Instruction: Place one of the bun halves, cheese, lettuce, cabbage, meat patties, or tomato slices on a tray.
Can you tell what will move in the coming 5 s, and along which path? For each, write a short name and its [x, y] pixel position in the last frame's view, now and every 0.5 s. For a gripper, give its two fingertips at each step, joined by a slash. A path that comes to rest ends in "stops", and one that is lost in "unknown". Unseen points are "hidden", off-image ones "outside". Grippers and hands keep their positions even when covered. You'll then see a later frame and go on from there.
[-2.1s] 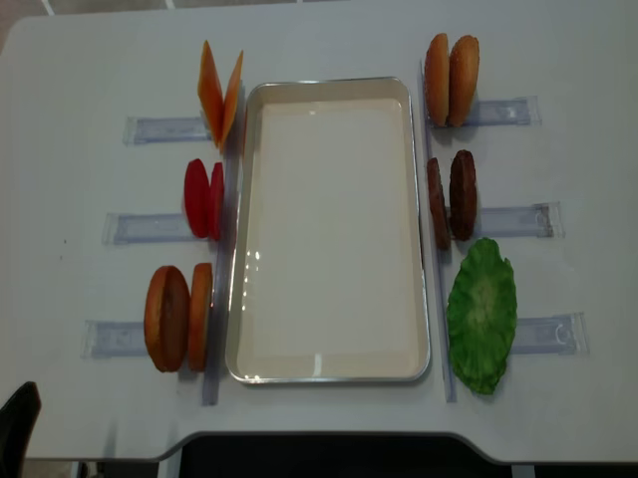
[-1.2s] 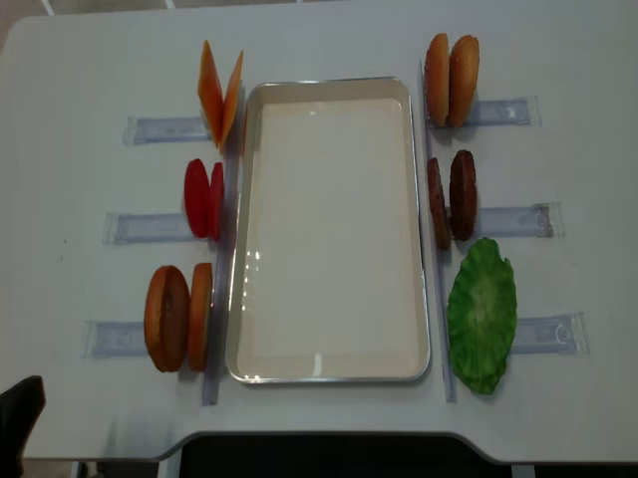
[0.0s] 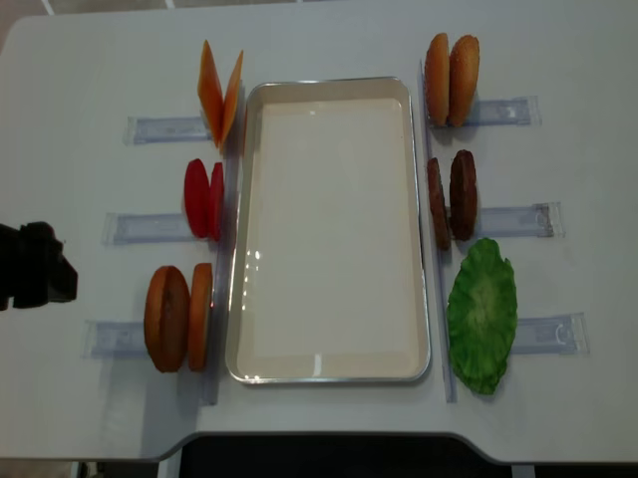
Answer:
black robot gripper: [74, 297]/[5, 307] [81, 263]/[14, 277] [93, 257]/[27, 280] [116, 262]/[51, 285] [166, 282]/[100, 300] [203, 293]/[136, 307] [216, 294]/[151, 304] [223, 298]/[159, 305] [228, 301]/[166, 307] [229, 307]/[173, 311] [212, 310]/[186, 311]

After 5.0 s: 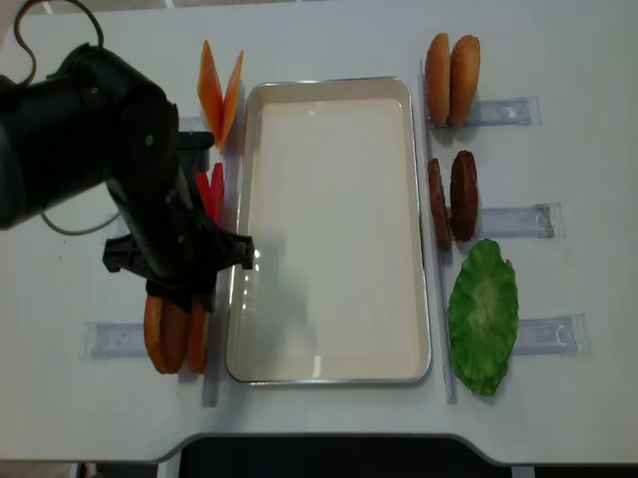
bun half with pale cut face: [199, 319] [199, 320] [204, 317] [242, 292] [281, 259] [304, 258] [328, 282] [322, 293] [322, 295] [314, 306] [308, 315]
black robot gripper: [210, 310]/[187, 311] [209, 312]/[186, 312] [209, 307]/[185, 308] [241, 285]/[219, 288] [274, 253]/[256, 259] [293, 252]/[277, 259] [316, 272]/[301, 280] [309, 286]/[294, 294] [309, 288]/[294, 295] [299, 297]/[272, 307] [272, 279]/[242, 287]

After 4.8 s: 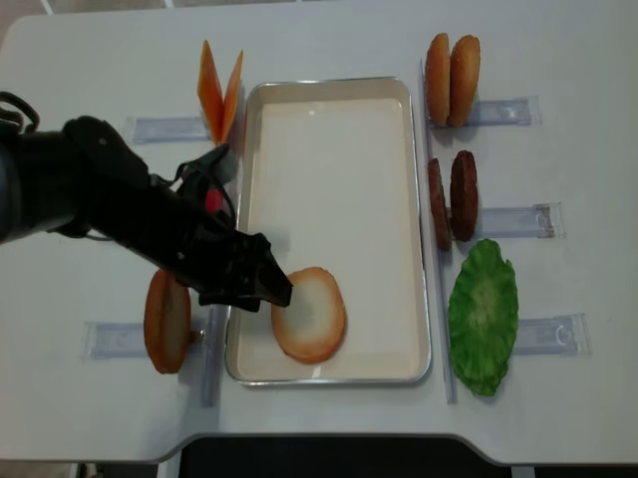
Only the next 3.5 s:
black robot gripper: [288, 300]/[258, 309] [253, 259]/[223, 265] [199, 257]/[159, 254] [127, 269]/[82, 267] [79, 288]/[37, 288] [49, 333]/[23, 349] [30, 387]/[15, 435] [35, 404]/[21, 472]

